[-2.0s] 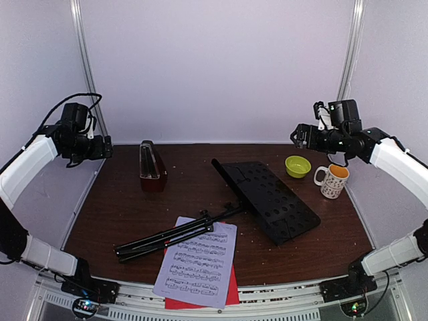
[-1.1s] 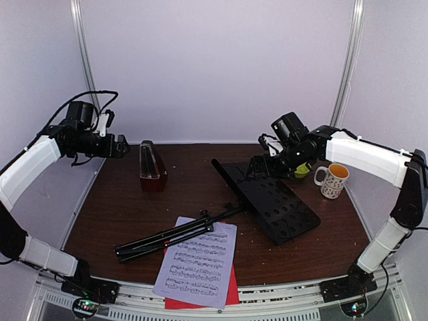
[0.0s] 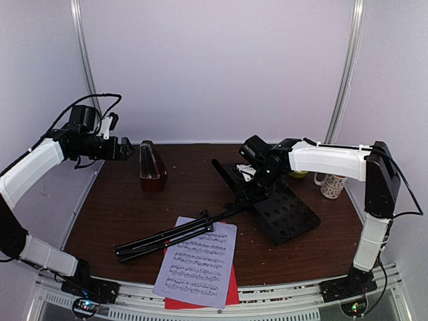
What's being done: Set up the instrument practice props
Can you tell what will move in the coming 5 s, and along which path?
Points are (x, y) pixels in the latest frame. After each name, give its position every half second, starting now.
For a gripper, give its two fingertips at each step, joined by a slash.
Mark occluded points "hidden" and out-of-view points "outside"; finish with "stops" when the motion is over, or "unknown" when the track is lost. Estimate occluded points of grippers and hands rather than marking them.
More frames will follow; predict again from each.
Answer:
black music stand: (231, 210) (231, 211) (231, 210) (235, 206) (240, 185) (261, 155) (286, 91) (264, 73) (261, 70) (250, 79) (243, 84)
robot's left gripper: (114, 152)/(135, 152) (116, 153)/(137, 152) (116, 153)/(137, 152) (117, 153)/(138, 152) (118, 154)/(139, 151) (121, 150)/(140, 147) (120, 140)/(139, 136) (143, 138)/(162, 138) (191, 148)/(208, 156) (207, 145)/(221, 156) (214, 142)/(225, 152)
robot's right gripper: (237, 206)/(248, 203) (239, 206)/(245, 204) (242, 202)/(242, 202) (245, 194)/(245, 193) (244, 168)/(244, 168) (261, 142)/(261, 142) (279, 87)/(280, 87) (261, 79)/(261, 79) (260, 79)/(260, 79) (252, 95)/(252, 95) (247, 98)/(247, 98)

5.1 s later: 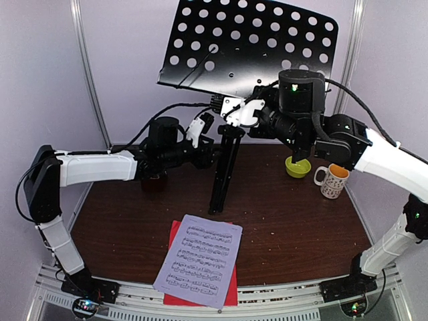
black music stand: (241, 85) (241, 84) (243, 82) (242, 82) (241, 82) (238, 85) (237, 83) (235, 82) (234, 82) (231, 83) (226, 84)
robot's left gripper: (213, 142)/(225, 152) (221, 145)/(227, 150) (223, 144)/(225, 146) (218, 142)/(220, 145) (226, 133)/(227, 136) (208, 149)/(217, 159) (189, 148)/(200, 158) (200, 152)/(211, 162) (215, 153)/(223, 159) (224, 153)/(226, 155) (222, 152)/(224, 154)
robot's right gripper: (247, 98)/(247, 98) (246, 98)/(246, 98) (246, 96)/(246, 96) (248, 94)/(248, 94) (247, 84)/(247, 84) (241, 92)/(241, 92) (236, 90)/(236, 90) (238, 86)/(238, 86) (235, 91)/(235, 91) (234, 93)/(236, 83) (246, 97)/(262, 63)

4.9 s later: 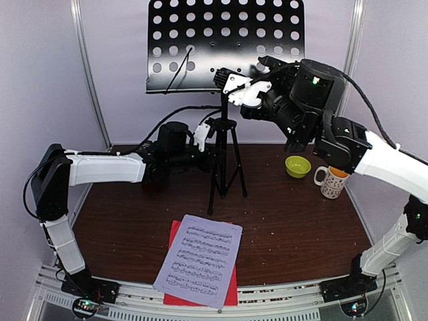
robot's left gripper: (222, 152)/(224, 154) (223, 152)/(226, 153) (224, 150)/(226, 152) (222, 150)/(224, 152) (222, 149)/(224, 151) (221, 148)/(223, 150) (218, 149)/(220, 151) (215, 156)/(217, 159) (215, 156)/(217, 159) (197, 161)/(203, 168) (193, 168)/(201, 177)
robot's right gripper: (245, 92)/(260, 59) (244, 135)/(268, 100) (244, 179)/(268, 161) (237, 164)/(254, 154) (232, 150)/(244, 143) (232, 150)/(236, 147) (235, 152)/(237, 150) (237, 160)/(239, 158) (236, 160)/(238, 158) (238, 177)/(249, 165) (233, 181)/(246, 168)

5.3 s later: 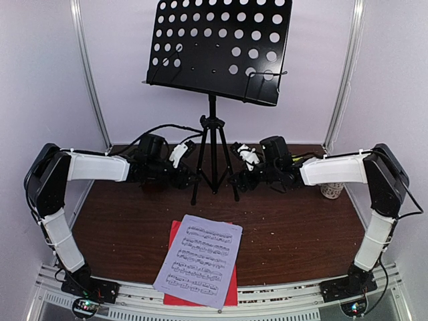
black music stand: (216, 83) (216, 83) (215, 83) (217, 83) (218, 85) (220, 90) (224, 85) (225, 78) (213, 75) stops
robot's left gripper: (192, 171)/(200, 180) (195, 172)/(203, 180) (200, 172)/(207, 178) (204, 177)/(208, 180) (202, 178)/(205, 181) (195, 187)/(198, 190) (191, 190)/(193, 193) (194, 176)/(196, 178) stops
robot's right gripper: (229, 180)/(241, 168) (225, 172)/(234, 162) (225, 170)/(232, 161) (230, 170)/(232, 167) (233, 175)/(234, 172) (237, 185)/(239, 182) (243, 190)/(244, 188) (241, 175)/(243, 173) (242, 187)/(247, 181) (240, 182)/(248, 171) (237, 174)/(244, 165)

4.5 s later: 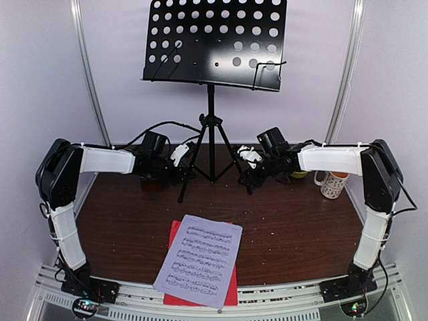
black music stand: (213, 75) (211, 74) (210, 74) (210, 74) (211, 74) (217, 74) (221, 74) (221, 76) (229, 79) (221, 77) (215, 76)
robot's left gripper: (193, 175)/(195, 177) (192, 174)/(194, 176) (192, 174)/(194, 176) (192, 174)/(194, 176) (192, 174)/(194, 175) (192, 176)/(195, 179) (190, 182)/(191, 183) (184, 188)/(185, 190) (177, 191)/(178, 192) stops
robot's right gripper: (240, 181)/(249, 170) (237, 174)/(243, 166) (237, 172)/(241, 167) (232, 165)/(238, 160) (231, 166)/(234, 164) (235, 170)/(237, 168) (239, 171)/(241, 170) (242, 179)/(244, 177) (249, 188)/(251, 186) (246, 184)/(248, 182) (245, 179)/(247, 177)

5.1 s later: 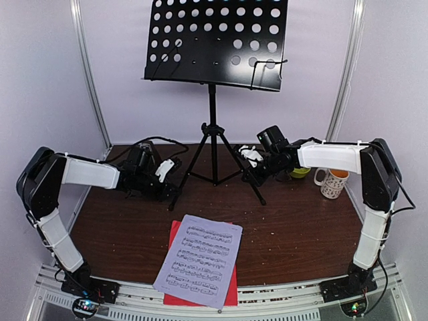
black music stand: (215, 76) (211, 81) (207, 88) (207, 92) (207, 92) (207, 92) (207, 92) (207, 92) (207, 92) (209, 91) (217, 90)
lavender sheet music page: (200, 261) (200, 261) (200, 261) (200, 261) (200, 261) (200, 261) (200, 261) (202, 258) (210, 249) (215, 246) (217, 246)
red paper sheet: (201, 263) (201, 263) (201, 263) (201, 263) (201, 263) (201, 263) (201, 263) (203, 260) (213, 251) (218, 248) (219, 248)
robot's left gripper: (178, 192)/(180, 193) (172, 200)/(174, 201) (168, 215)/(170, 216) (168, 219)/(169, 221) (150, 224)/(164, 226) (127, 224)/(144, 220) (129, 243)/(147, 236) (143, 255)/(157, 249) (156, 261)/(166, 256) (180, 258)/(187, 255) (181, 251)/(186, 249)
robot's right gripper: (245, 179)/(247, 176) (240, 184)/(242, 181) (242, 195)/(244, 192) (243, 198)/(245, 195) (252, 193)/(264, 183) (259, 187)/(277, 178) (210, 256)/(226, 240) (196, 262)/(214, 247) (209, 246)/(229, 234) (210, 243)/(231, 232) (210, 243)/(231, 232)

